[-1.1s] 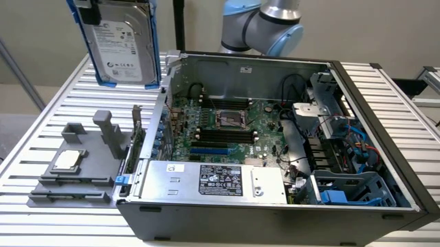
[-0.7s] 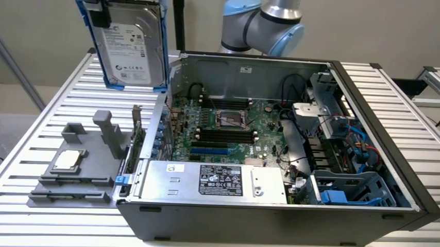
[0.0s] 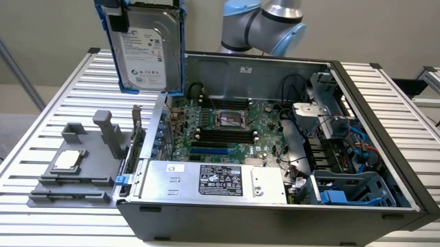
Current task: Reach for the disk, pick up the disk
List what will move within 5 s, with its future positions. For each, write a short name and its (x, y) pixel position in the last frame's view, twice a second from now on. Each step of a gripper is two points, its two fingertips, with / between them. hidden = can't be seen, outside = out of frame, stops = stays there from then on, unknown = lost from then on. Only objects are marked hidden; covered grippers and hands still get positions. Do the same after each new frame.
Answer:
hard disk in blue caddy: (146, 48) (159, 51) (173, 54) (187, 58) (201, 62) (214, 66) (227, 70) (243, 75) (258, 79) (275, 84) (292, 89)
black robot gripper: (120, 31)/(122, 26) (134, 34)/(136, 29) (149, 37)/(150, 33) (163, 41)/(164, 37) (177, 45)/(179, 40) (191, 50)/(192, 44) (205, 54)/(205, 49) (221, 59)/(220, 53) (238, 64)/(237, 57) (257, 68)/(255, 62) (277, 73)/(275, 66)

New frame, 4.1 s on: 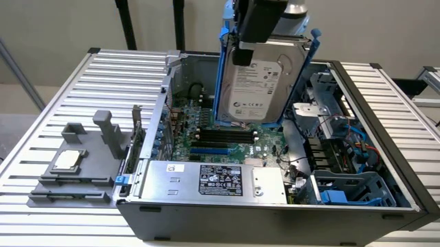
hard disk in blue caddy: (261, 80) (278, 85) (296, 90) (314, 95) (331, 100) (347, 104) (363, 109) (378, 113) (389, 117) (392, 121) (395, 125)
black robot gripper: (241, 64)/(240, 58) (261, 69)/(259, 63) (281, 73)/(279, 67) (301, 78)/(298, 71) (321, 82)/(318, 75) (343, 87)/(339, 80) (364, 92)/(360, 85) (386, 97)/(381, 90) (400, 102)/(394, 95) (403, 107)/(397, 99) (405, 112)/(400, 104)

